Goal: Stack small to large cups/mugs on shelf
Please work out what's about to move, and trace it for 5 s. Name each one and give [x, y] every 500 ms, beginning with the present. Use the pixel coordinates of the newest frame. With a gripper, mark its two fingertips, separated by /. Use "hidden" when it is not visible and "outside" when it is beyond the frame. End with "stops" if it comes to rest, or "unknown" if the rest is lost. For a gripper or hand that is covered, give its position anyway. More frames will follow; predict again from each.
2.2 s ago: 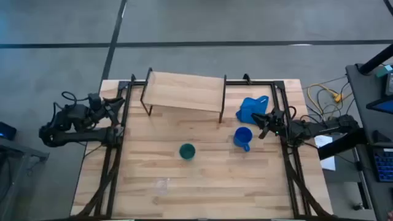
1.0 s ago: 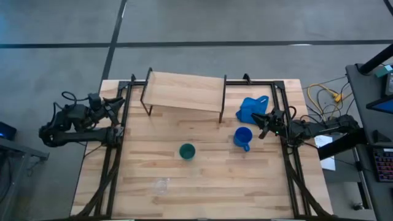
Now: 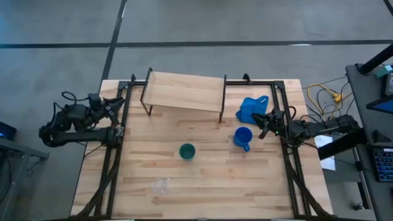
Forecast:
robot's left gripper: [126, 98]/[127, 100] [126, 98]/[127, 100] [125, 95]/[127, 97] [124, 92]/[125, 94] [124, 91]/[125, 93] [124, 91]/[125, 93] [124, 92]/[125, 93] [124, 91]/[125, 93] [124, 91]/[125, 93] [124, 92]/[125, 93] [142, 103]/[143, 105]
robot's right gripper: [251, 114]/[252, 113] [252, 114]/[252, 113] [252, 113]/[252, 112] [250, 120]/[250, 119] [250, 119]/[250, 119] [250, 119]/[250, 118] [251, 118]/[250, 117] [251, 119]/[250, 118] [251, 118]/[250, 116] [250, 120]/[249, 120] [263, 112]/[259, 110]

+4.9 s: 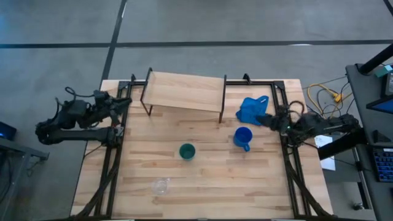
clear plastic cup: [161, 187] [161, 187] [161, 187] [161, 187] [161, 187] [161, 187] [161, 187] [161, 186] [159, 186] [158, 179] [157, 154]
robot's left gripper: [136, 99]/[137, 101] [148, 127]/[148, 129] [151, 150]/[151, 152] [152, 165]/[151, 168] [158, 175]/[158, 178] [161, 177]/[161, 180] [162, 178]/[162, 181] [161, 177]/[161, 180] [160, 177]/[160, 178] [159, 175]/[159, 175] [157, 145]/[157, 145]
robot's right gripper: [258, 116]/[254, 116] [258, 111]/[257, 107] [241, 117]/[243, 112] [232, 121]/[234, 116] stops

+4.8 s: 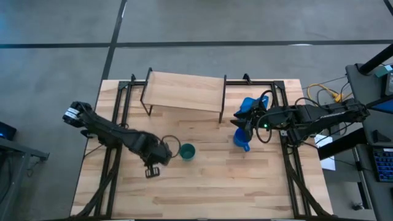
clear plastic cup: [157, 169] [158, 132] [159, 114] [160, 97] [161, 90] stops
robot's left gripper: [156, 161]/[156, 161] [156, 123]/[156, 123] [153, 94]/[153, 94] [153, 83]/[153, 83] [153, 82]/[153, 82] [156, 78]/[157, 79] [156, 74]/[158, 77] [161, 63]/[163, 66] stops
robot's right gripper: [230, 121]/[233, 115] [231, 120]/[233, 115] [231, 120]/[233, 115] [231, 120]/[233, 115] [231, 120]/[233, 115] [231, 120]/[233, 115] [231, 120]/[234, 115] [241, 126]/[246, 124] [246, 136]/[252, 134] [246, 142]/[253, 140] [246, 151]/[252, 149]

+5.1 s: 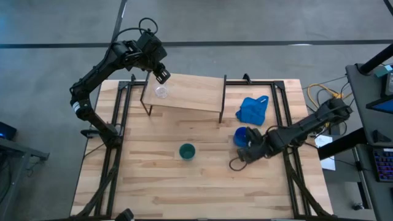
blue mug: [243, 138] [243, 138] [243, 138] [243, 138] [243, 138] [243, 138] [243, 138] [243, 138] [240, 139] [231, 136] [221, 123]
robot's right gripper: [245, 152]/[252, 149] [246, 157]/[253, 155] [243, 156]/[250, 154] [243, 155]/[250, 153] [243, 153]/[249, 151] [244, 152]/[250, 150] [243, 152]/[249, 150] [245, 150]/[246, 150] [243, 152]/[244, 151] [237, 152]/[238, 151] [227, 138]/[229, 137]

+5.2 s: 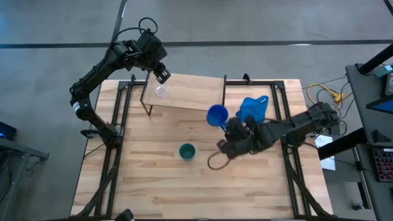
blue mug: [217, 116] [206, 100] [200, 94] [193, 92] [185, 90] [180, 88] [182, 89] stops
robot's right gripper: [224, 129]/[226, 128] [211, 112]/[212, 111] [207, 108]/[208, 107] [198, 104]/[199, 103] [190, 99]/[191, 98] [190, 99]/[191, 97] [192, 99]/[193, 97] [193, 100]/[195, 99] [192, 100]/[194, 98] [191, 97]/[193, 94] [198, 101]/[200, 98]

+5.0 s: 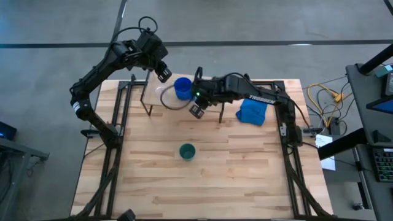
robot's right gripper: [198, 101]/[200, 98] [202, 127]/[204, 125] [195, 138]/[198, 137] [195, 144]/[197, 143] [197, 147]/[200, 145] [194, 147]/[198, 144] [193, 148]/[197, 145] [192, 148]/[196, 145] [192, 149]/[195, 146] [194, 149]/[196, 148] [193, 144]/[193, 144]

